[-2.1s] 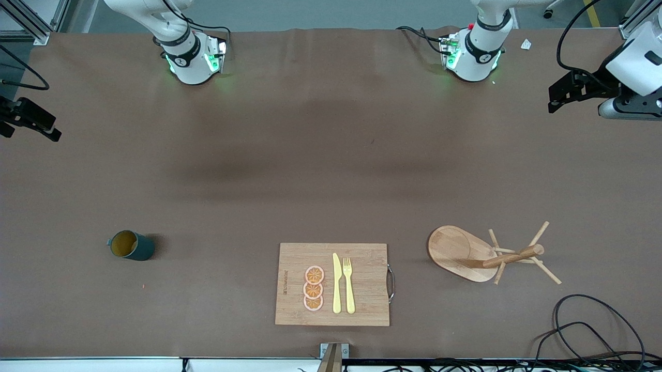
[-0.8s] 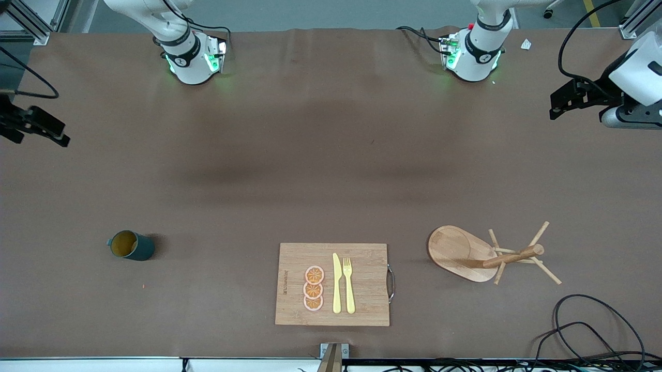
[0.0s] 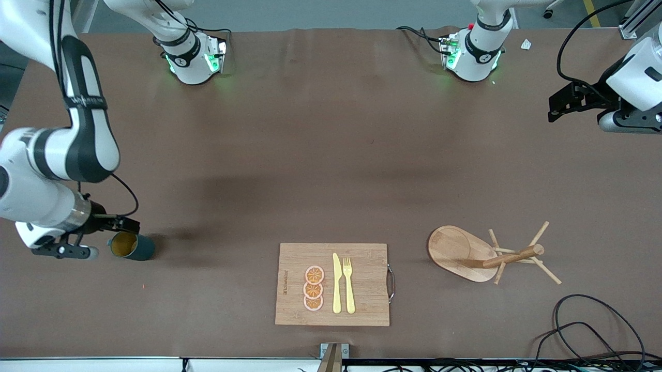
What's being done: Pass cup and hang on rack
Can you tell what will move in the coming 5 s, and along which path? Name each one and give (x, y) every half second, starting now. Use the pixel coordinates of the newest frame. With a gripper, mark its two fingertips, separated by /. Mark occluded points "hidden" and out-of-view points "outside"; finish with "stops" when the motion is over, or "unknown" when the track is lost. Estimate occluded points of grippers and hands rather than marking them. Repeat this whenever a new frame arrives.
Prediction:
dark teal cup: (131, 246) (129, 248) (127, 250) (145, 247) (205, 234) (306, 202) (371, 180) (388, 177) (391, 181) stops
robot's left gripper: (550, 119)/(595, 121) (549, 119)/(594, 122) (547, 120)/(592, 123) (546, 121)/(591, 124) (547, 121)/(592, 124) (548, 122)/(593, 124) (548, 122)/(593, 124) (548, 122)/(593, 124) (548, 122)/(593, 124) (547, 121)/(592, 124) (537, 120)/(581, 123)
robot's right gripper: (102, 226)/(134, 230) (120, 247)/(150, 250) (129, 250)/(142, 250) (135, 253)/(137, 253) (211, 237)/(213, 237) (314, 207)/(316, 208) (379, 183)/(380, 184) (392, 182)/(396, 184) (380, 180)/(400, 190) (314, 203)/(343, 218) (174, 237)/(205, 251)

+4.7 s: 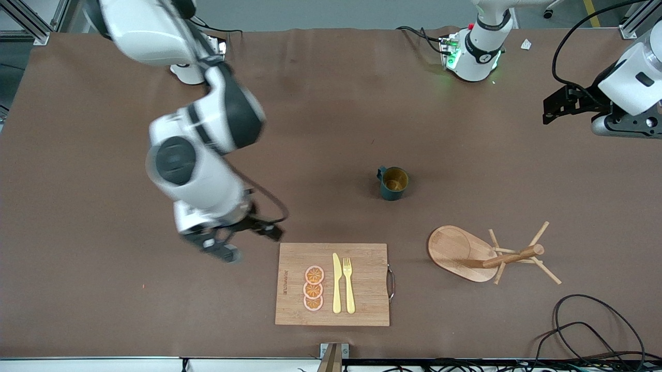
robot's left gripper: (545, 121)/(589, 124) (522, 120)/(565, 119) (452, 125)/(491, 114) (385, 131)/(419, 114) (347, 141)/(375, 121) (330, 151)/(351, 130) (338, 161)/(357, 142) (353, 164)/(373, 146) (359, 169)/(379, 153) (366, 172)/(385, 156) (373, 176)/(388, 164)
robot's right gripper: (241, 223)/(271, 238) (120, 237)/(152, 249) (45, 207)/(81, 215) (11, 163)/(53, 169) (15, 138)/(58, 143) outside/(46, 140) stops

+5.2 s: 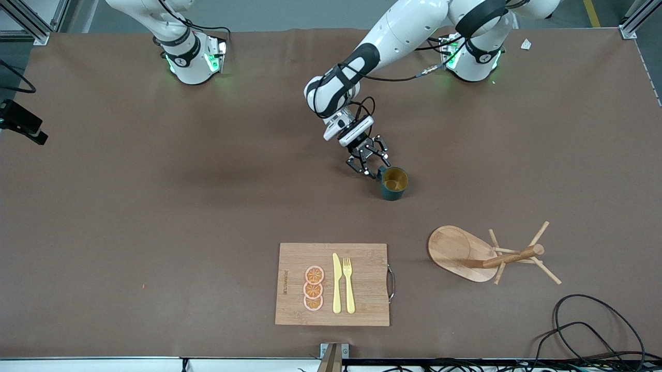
dark teal cup: (393, 183) (393, 183) (392, 183) (386, 186) (376, 187) (365, 189) (357, 197) (360, 204) (397, 220) (442, 233) (466, 240)
robot's left gripper: (375, 178)/(388, 166) (376, 178)/(386, 169) (380, 177)/(387, 171) (373, 179)/(378, 175) (362, 179)/(366, 174) (352, 182)/(356, 176) (348, 188)/(352, 182) (357, 201)/(359, 193) (408, 218)/(408, 209) (464, 237)/(463, 228) (482, 240)/(481, 231)

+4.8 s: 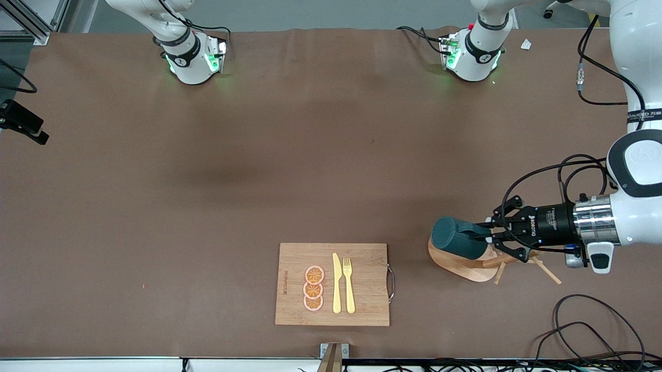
dark teal cup: (459, 238) (477, 244) (487, 247) (490, 248) (493, 249) stops
robot's left gripper: (475, 237)/(474, 229) (493, 244)/(493, 236) (505, 247)/(505, 239) (504, 248)/(504, 240) (506, 249)/(506, 241) (512, 250)/(511, 241) (520, 262)/(517, 230) (507, 239)/(512, 205) (477, 178)/(505, 156) (503, 162)/(545, 156) (517, 160)/(563, 159)

